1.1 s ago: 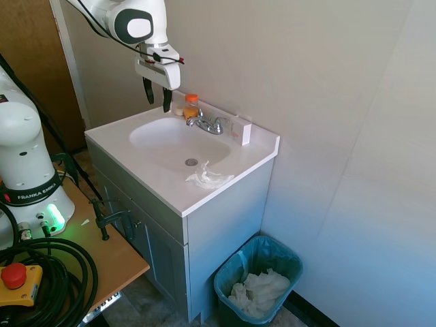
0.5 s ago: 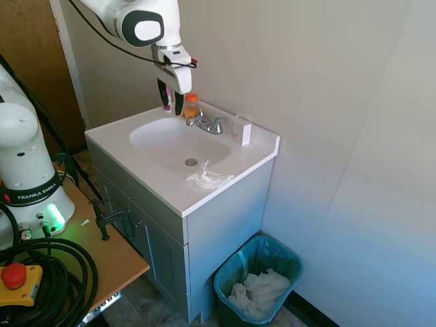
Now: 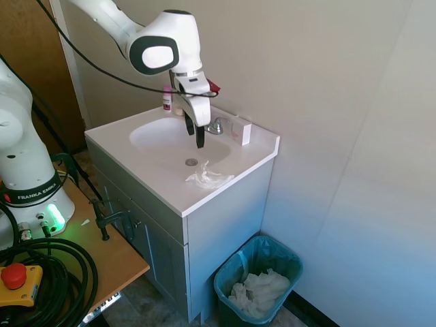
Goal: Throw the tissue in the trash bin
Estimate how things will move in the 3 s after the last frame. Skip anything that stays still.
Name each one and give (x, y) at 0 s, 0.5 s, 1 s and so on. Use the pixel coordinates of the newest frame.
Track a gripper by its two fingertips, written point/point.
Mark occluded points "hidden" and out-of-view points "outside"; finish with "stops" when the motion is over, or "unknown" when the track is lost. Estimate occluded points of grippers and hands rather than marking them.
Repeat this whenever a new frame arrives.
crumpled white tissue: (208, 178) (208, 178) (210, 178) (209, 174) (210, 164) (238, 153) (272, 204)
white robot gripper with black fingers: (191, 135)/(200, 148) (195, 168)/(202, 184) (200, 171)/(206, 186) (203, 168)/(208, 180) (208, 164)/(210, 168) (233, 154)/(235, 157) (266, 204)/(267, 207)

